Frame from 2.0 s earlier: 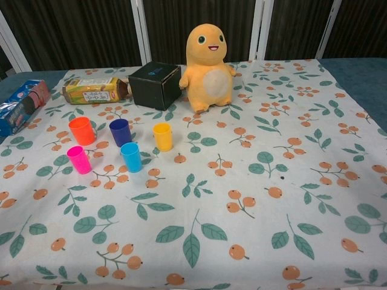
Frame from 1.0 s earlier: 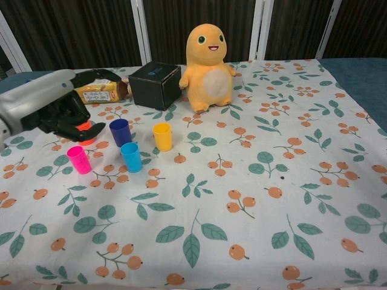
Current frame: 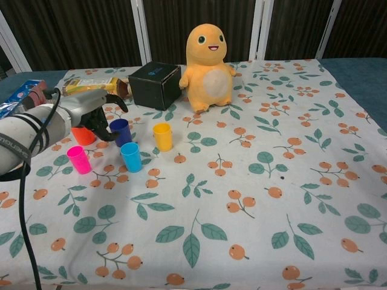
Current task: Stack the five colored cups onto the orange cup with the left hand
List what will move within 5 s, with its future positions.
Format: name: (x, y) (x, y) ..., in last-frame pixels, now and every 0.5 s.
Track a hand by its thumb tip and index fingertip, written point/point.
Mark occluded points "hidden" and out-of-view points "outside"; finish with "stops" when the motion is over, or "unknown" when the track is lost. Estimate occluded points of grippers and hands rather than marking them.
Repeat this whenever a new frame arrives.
dark blue cup: (121, 133) (121, 134) (103, 113) (81, 112) (76, 120) (82, 130) hidden hidden hidden hidden hidden
left robot hand: (119, 134)/(127, 111) (120, 137)/(125, 121) (102, 117)/(107, 100) (81, 114)/(85, 99) (75, 122)/(80, 108) (102, 127)/(111, 90) (154, 126)/(158, 94) (163, 134)/(166, 106) (162, 142)/(167, 120) (160, 142)/(161, 125) (161, 134)/(162, 117)

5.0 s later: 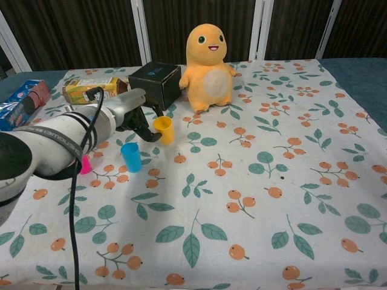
yellow cup: (164, 130) (107, 91) (77, 98) (79, 113) (78, 118) (82, 129) stops
light blue cup: (131, 157) (131, 157) (131, 157) (131, 157) (131, 157) (131, 157) (131, 157) (131, 157) (131, 158) (132, 159) (121, 135)
left robot hand: (161, 134)/(162, 117) (103, 94)/(102, 77) (73, 101)/(73, 84) (75, 116)/(75, 99) (73, 120)/(74, 100) (83, 128)/(91, 91) (114, 152)/(129, 107) (130, 167)/(142, 131) (130, 166)/(139, 141) (133, 166)/(137, 146) (123, 142)/(124, 123)

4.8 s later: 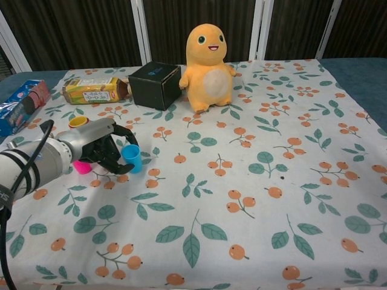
light blue cup: (132, 159) (104, 100) (77, 105) (79, 118) (81, 129) stops
pink cup: (79, 159) (79, 159) (79, 159) (79, 159) (79, 159) (79, 159) (79, 159) (79, 159) (79, 156) (80, 139) (85, 92)
left robot hand: (134, 166)/(137, 147) (106, 106)/(105, 86) (80, 110)/(79, 92) (80, 117)/(78, 90) (78, 127)/(79, 92) (70, 156)/(84, 116) (73, 172)/(87, 144) (80, 168)/(90, 151) (83, 161)/(89, 149) (84, 142)/(88, 131) (90, 95)/(92, 86)

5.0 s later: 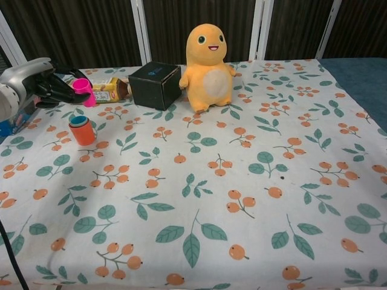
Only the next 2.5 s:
pink cup: (85, 92) (82, 106) (76, 111) (75, 119) (80, 127) (80, 127)
left robot hand: (90, 95)/(92, 86) (87, 108)/(88, 98) (81, 114)/(83, 104) (79, 119)/(80, 101) (58, 137)/(66, 93) (20, 159)/(43, 97)

